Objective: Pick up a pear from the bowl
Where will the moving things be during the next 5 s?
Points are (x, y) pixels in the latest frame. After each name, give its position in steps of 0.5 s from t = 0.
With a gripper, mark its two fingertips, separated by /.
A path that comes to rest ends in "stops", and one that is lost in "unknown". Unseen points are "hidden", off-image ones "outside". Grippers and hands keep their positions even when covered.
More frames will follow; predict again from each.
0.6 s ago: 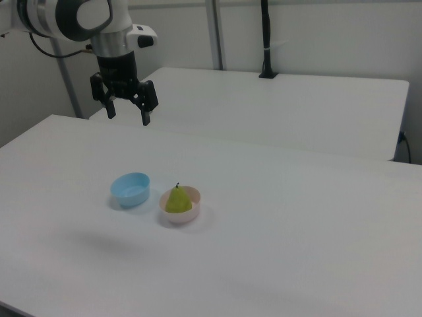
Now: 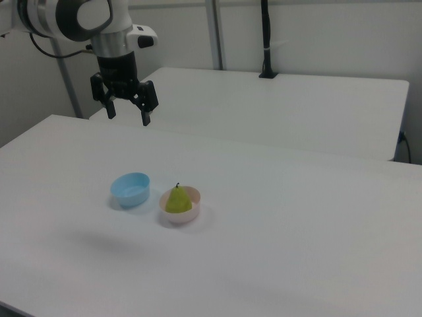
green pear: (179, 201) (179, 201) (179, 201) (179, 201) (179, 201) (179, 201) (177, 194) (168, 162) (175, 148) (209, 164) (243, 180)
gripper: (146, 124)/(115, 118) (156, 132)/(121, 130) (186, 149)/(153, 152) (196, 181)/(166, 179) (194, 195)/(166, 192) (189, 204)/(168, 201) (187, 201)/(171, 199) (177, 165)/(161, 163) (176, 140)/(159, 138) (212, 147)/(192, 146) (256, 174)/(236, 172)

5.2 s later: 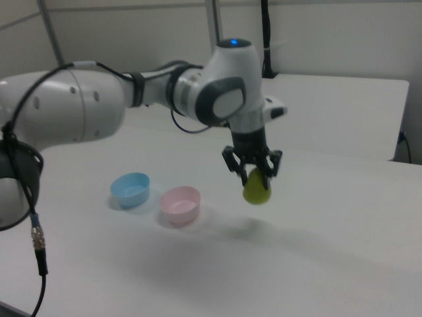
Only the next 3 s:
green pear: (256, 187) (270, 211) (272, 215) stops
gripper: (268, 189)/(248, 187) (282, 212)/(262, 208) (283, 219)/(263, 215) (288, 193)/(255, 189) (220, 139)/(186, 135) (163, 121)/(133, 117) (150, 123)/(120, 119)

